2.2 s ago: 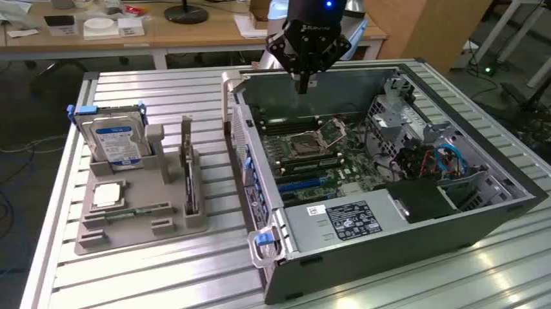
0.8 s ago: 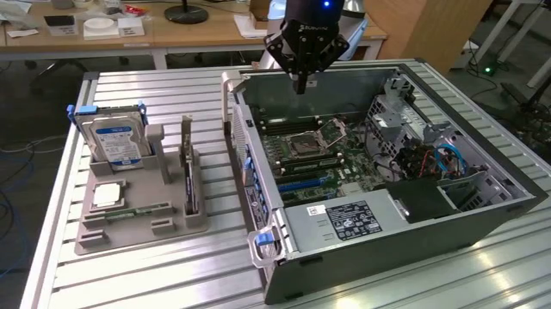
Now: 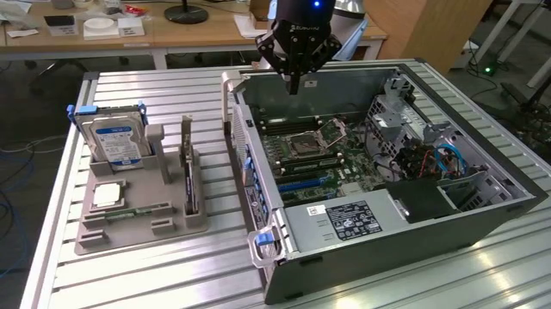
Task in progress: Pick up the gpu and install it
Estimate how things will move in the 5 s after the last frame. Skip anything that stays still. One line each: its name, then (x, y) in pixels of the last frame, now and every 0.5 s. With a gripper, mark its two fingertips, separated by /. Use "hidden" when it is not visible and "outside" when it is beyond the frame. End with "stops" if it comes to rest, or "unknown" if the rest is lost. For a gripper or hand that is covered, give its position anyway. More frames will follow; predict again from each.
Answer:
gripper: (291, 92)/(291, 92) (288, 92)/(287, 92) (284, 92)/(283, 92) (281, 93)/(280, 93) (277, 93)/(277, 93) (274, 93)/(273, 93) (270, 94)/(270, 94) (267, 94)/(267, 94) (264, 95)/(264, 95) (261, 95)/(260, 95) (257, 95)/(257, 95)

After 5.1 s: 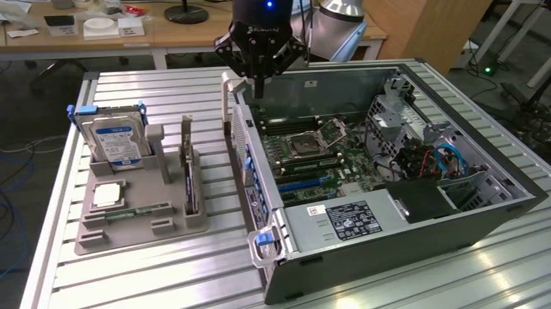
gripper: (257, 95)/(256, 95) (253, 96)/(253, 96) (250, 96)/(249, 96) (246, 97)/(246, 97) (242, 97)/(242, 97) (235, 98)/(234, 98) (224, 99)/(224, 99) (216, 100)/(216, 100) (209, 100)/(209, 100) (203, 101)/(202, 101) (196, 102)/(196, 102)

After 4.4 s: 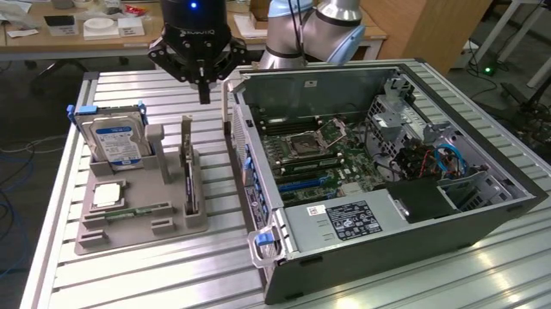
gripper: (204, 101)/(204, 101) (197, 102)/(197, 102) (188, 103)/(188, 103) (180, 104)/(180, 104) (173, 105)/(173, 105) (166, 105)/(166, 105) (162, 106)/(162, 106) (162, 106)/(162, 106) (162, 106)/(162, 106) (166, 106)/(159, 106) (172, 105)/(152, 106)

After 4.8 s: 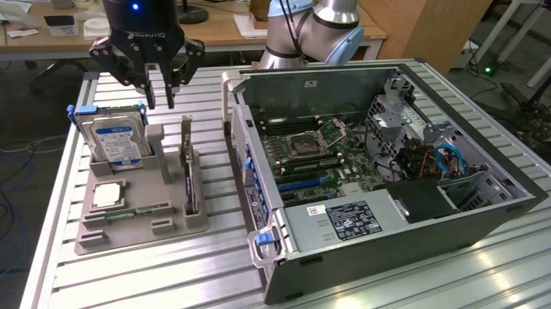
gripper: (168, 106)/(156, 106) (176, 105)/(148, 105) (179, 105)/(144, 107) (180, 108)/(146, 111) (183, 110)/(149, 113) (185, 114)/(151, 117) (188, 119)/(154, 122) (190, 123)/(157, 126) (191, 127)/(159, 130) (195, 129)/(155, 133) (196, 133)/(157, 137)

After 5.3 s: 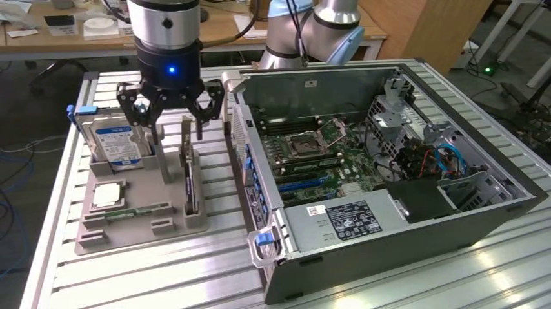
gripper: (197, 137)/(158, 140) (198, 141)/(159, 145) (199, 144)/(161, 148) (199, 149)/(162, 153) (200, 153)/(163, 157) (200, 156)/(163, 160) (201, 159)/(164, 164) (201, 163)/(165, 167) (202, 167)/(166, 171) (202, 170)/(167, 174) (202, 173)/(168, 177)

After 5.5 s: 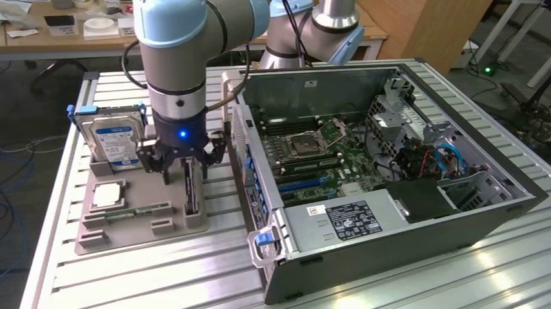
gripper: (203, 176)/(169, 180) (203, 179)/(170, 183) (203, 179)/(170, 184) (202, 179)/(171, 184) (198, 181)/(175, 184) (195, 182)/(179, 184) stops

